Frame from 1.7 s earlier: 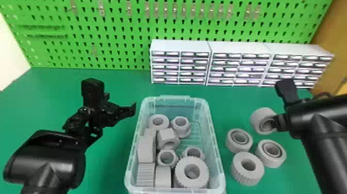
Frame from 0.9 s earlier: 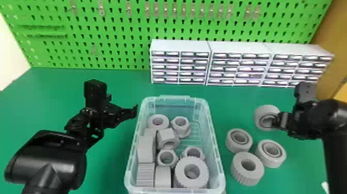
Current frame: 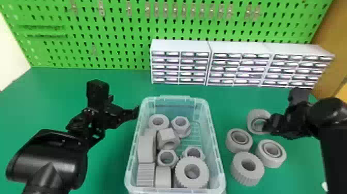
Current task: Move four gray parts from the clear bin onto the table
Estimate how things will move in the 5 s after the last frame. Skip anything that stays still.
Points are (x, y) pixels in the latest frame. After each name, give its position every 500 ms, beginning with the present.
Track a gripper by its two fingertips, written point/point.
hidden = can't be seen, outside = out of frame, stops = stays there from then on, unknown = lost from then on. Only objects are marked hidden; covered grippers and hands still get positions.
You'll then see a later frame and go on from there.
gray bearing ring: (259, 121) (255, 122) (251, 119) (249, 116) (250, 116) (255, 122) (257, 123) (259, 125) stops
robot's left gripper: (117, 98)/(140, 107) (117, 99)/(140, 108) (118, 99)/(141, 109) (119, 100)/(142, 110) (120, 101)/(142, 112) (120, 101)/(142, 112) (120, 102)/(142, 113) (121, 102)/(142, 113) (121, 102)/(143, 114) (118, 102)/(140, 113) (111, 100)/(134, 109)
robot's right gripper: (266, 129)/(271, 131) (263, 131)/(267, 134) (254, 127)/(257, 130) (251, 125)/(254, 128) (251, 126)/(253, 129) (262, 131)/(266, 134) (260, 130)/(270, 137) (255, 120)/(278, 135) (253, 113)/(279, 125) (257, 116)/(287, 125) (268, 117)/(303, 126)

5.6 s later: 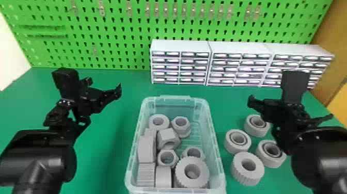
robot's left gripper: (95, 79)/(122, 85) (97, 68)/(125, 75) (102, 63)/(131, 69) (102, 65)/(131, 70) (100, 67)/(129, 72) stops
robot's right gripper: (254, 96)/(287, 98) (249, 83)/(282, 81) (243, 78)/(275, 74) (241, 73)/(273, 69) (226, 79)/(256, 73) stops

